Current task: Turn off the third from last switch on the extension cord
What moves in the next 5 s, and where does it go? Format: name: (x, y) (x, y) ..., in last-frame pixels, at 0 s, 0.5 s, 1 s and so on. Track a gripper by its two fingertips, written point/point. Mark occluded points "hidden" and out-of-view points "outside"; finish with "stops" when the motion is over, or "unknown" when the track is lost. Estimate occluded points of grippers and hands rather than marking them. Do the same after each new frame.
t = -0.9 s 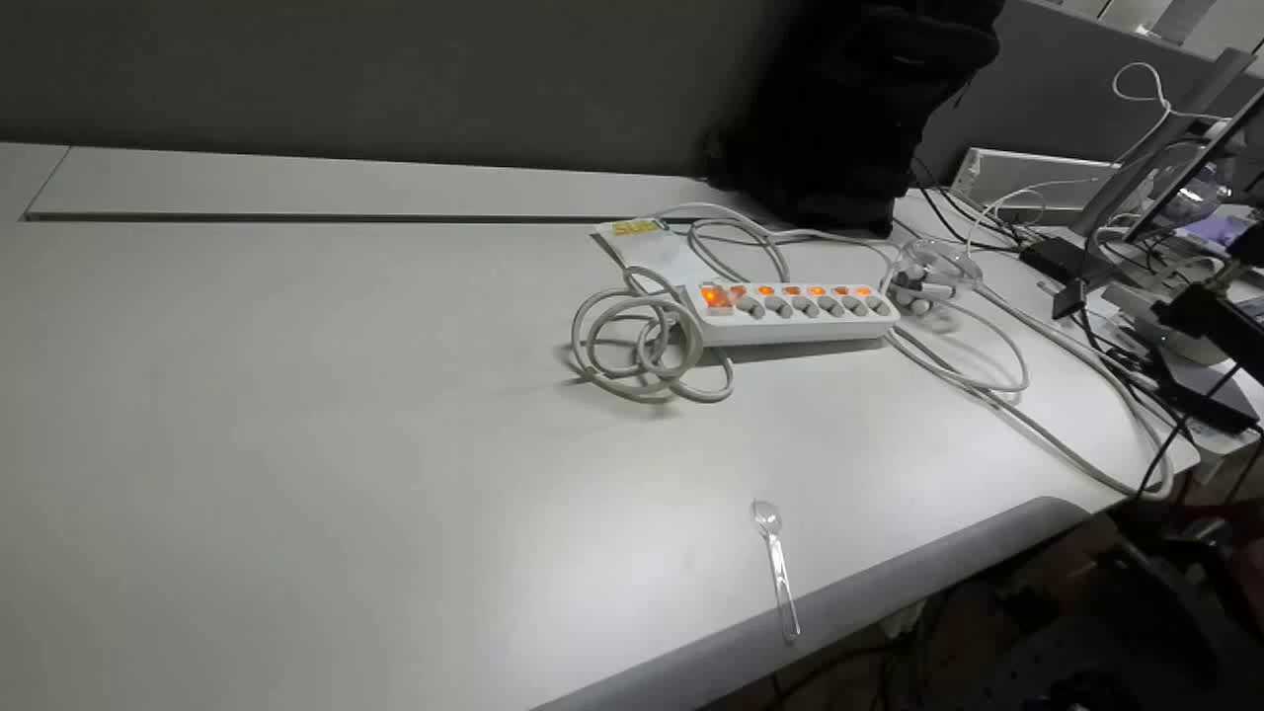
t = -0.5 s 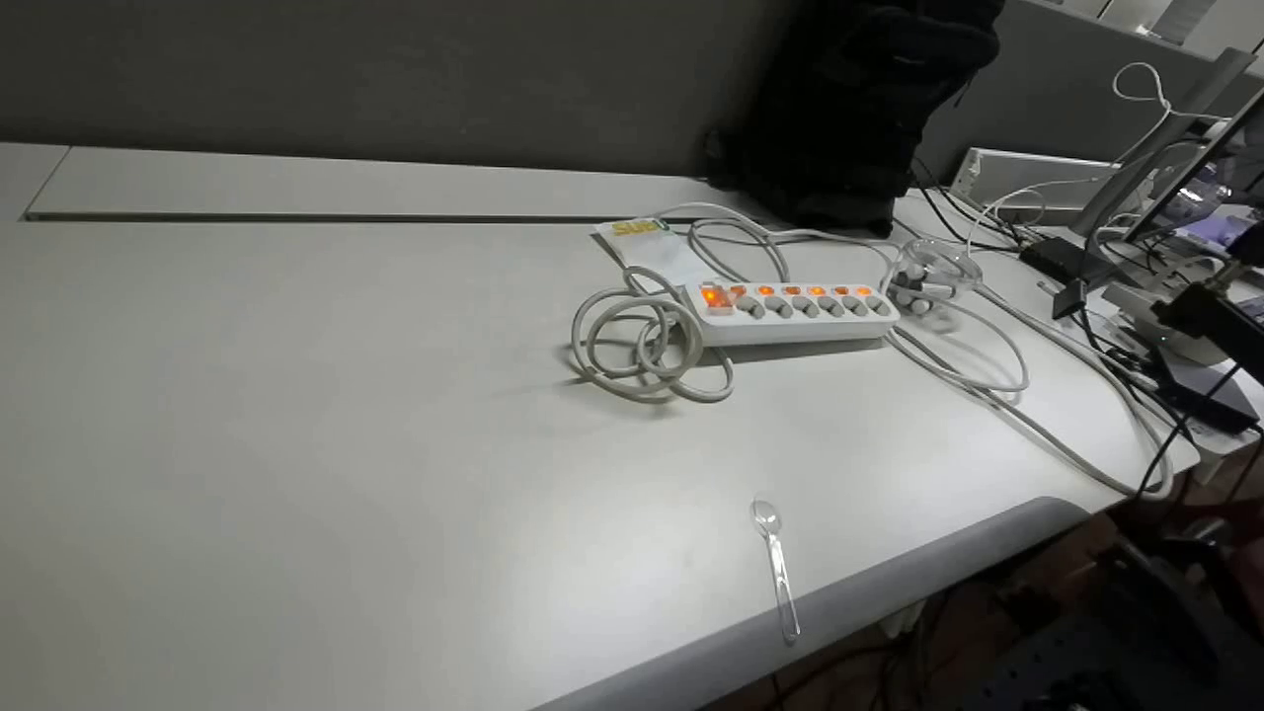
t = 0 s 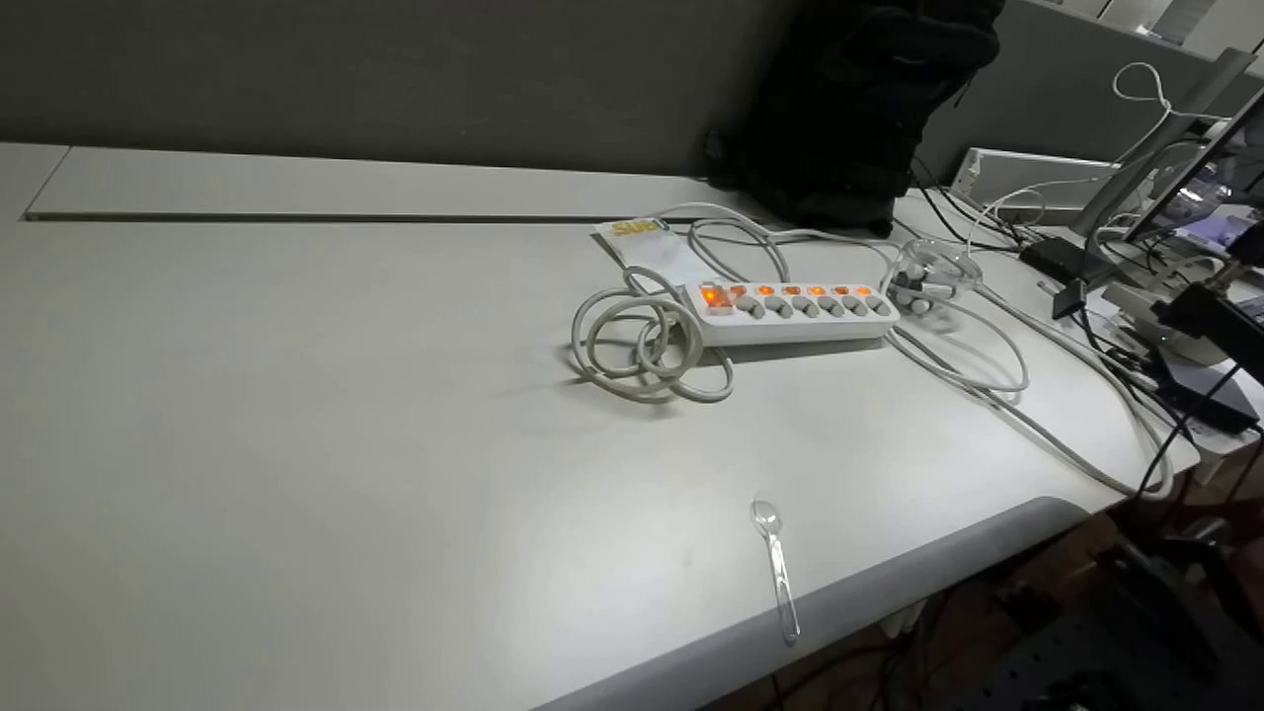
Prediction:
black robot gripper: outside outside (1057, 55)/(1063, 57) (972, 85)/(978, 89) (944, 89)/(950, 93) (913, 113)/(919, 117) (857, 166)/(863, 170) (827, 222)/(833, 226) (826, 237)/(831, 241) (823, 257)/(829, 261) (820, 276)/(827, 280)

